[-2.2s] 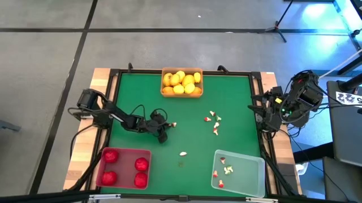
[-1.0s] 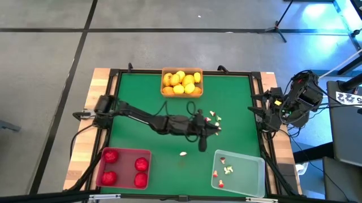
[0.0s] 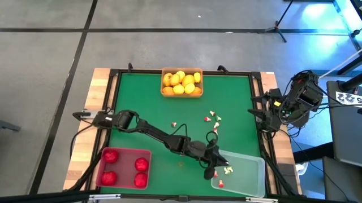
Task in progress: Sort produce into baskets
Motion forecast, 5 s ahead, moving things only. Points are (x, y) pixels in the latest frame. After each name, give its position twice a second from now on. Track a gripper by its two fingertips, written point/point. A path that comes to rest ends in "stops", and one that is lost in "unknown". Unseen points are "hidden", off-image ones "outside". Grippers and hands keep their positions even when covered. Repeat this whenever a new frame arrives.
pale toy mushroom: (227, 163) (225, 162) (224, 161) (224, 164) (221, 175) stops
robot's left gripper: (228, 163)/(228, 164) (228, 161)/(228, 163) (231, 156)/(231, 157) (231, 155)/(231, 160) (226, 144)/(226, 153) (209, 134)/(212, 141) (193, 118)/(197, 126) (175, 121)/(178, 129) (171, 118)/(175, 124) (174, 117)/(178, 122) (172, 121)/(177, 125)

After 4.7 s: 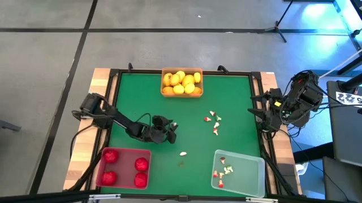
brown-capped toy mushroom: (174, 124) (175, 124) (176, 123) (189, 127) (210, 137) (222, 148) (228, 157) (227, 160) (228, 162) (226, 165) (224, 169)
robot's left gripper: (174, 121)/(179, 125) (171, 120)/(177, 124) (174, 122)/(176, 124) (187, 124)/(189, 126) (212, 138)/(213, 142) (226, 147)/(227, 151) (228, 156)/(228, 160) (228, 160)/(228, 163) (229, 159)/(228, 163) (229, 156)/(229, 160) (230, 151)/(230, 160)

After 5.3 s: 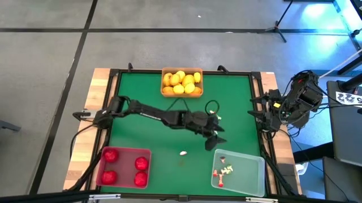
red-capped toy mushroom: hidden hidden (207, 119) (207, 118) (208, 118) (209, 119) (213, 128) (218, 139) hidden hidden hidden
robot's left gripper: (225, 131)/(226, 141) (216, 117)/(219, 126) (211, 112)/(214, 120) (210, 116)/(213, 124) (209, 117)/(211, 122) (210, 119)/(211, 121) (216, 122)/(216, 124) (225, 147)/(225, 149) (230, 146)/(230, 151) (225, 124)/(227, 129) (221, 109)/(224, 116)

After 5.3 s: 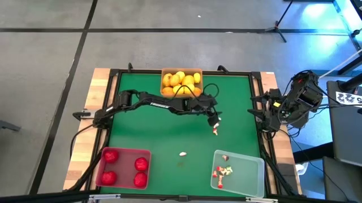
brown-capped toy mushroom: hidden hidden hidden hidden hidden hidden (227, 141) hidden hidden hidden (217, 157)
robot's left gripper: (218, 103)/(222, 112) (214, 107)/(219, 115) (212, 111)/(216, 118) (211, 115)/(214, 118) (213, 117)/(214, 119) (218, 122)/(220, 125) (230, 143)/(230, 146) (241, 152)/(241, 156) (235, 166)/(235, 170) (234, 162)/(234, 171) (235, 136)/(237, 145)

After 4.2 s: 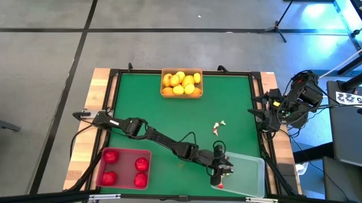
red-capped toy mushroom: (215, 131) hidden hidden hidden (215, 132) (215, 132) hidden hidden hidden hidden (227, 143)
robot's left gripper: (233, 166)/(233, 172) (236, 155)/(237, 165) (230, 129)/(232, 137) (222, 126)/(224, 134) (220, 130)/(222, 137) (219, 128)/(221, 135) (215, 132)/(218, 139) (213, 134)/(216, 139) (215, 137)/(215, 138) (221, 132)/(222, 134) (232, 144)/(232, 146)

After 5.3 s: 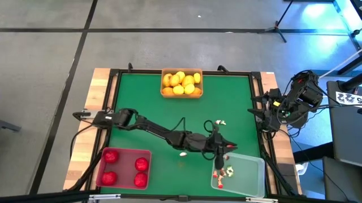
red-capped toy mushroom: (231, 147) (233, 156) hidden hidden (227, 162) stops
robot's left gripper: (237, 146)/(237, 148) (239, 156)/(239, 159) (235, 161)/(235, 166) (240, 146)/(242, 153) (235, 125)/(238, 132) (221, 119)/(222, 123) (213, 120)/(214, 124) (192, 104)/(194, 107) (178, 104)/(181, 104) (190, 97)/(192, 98) (209, 105)/(210, 108)

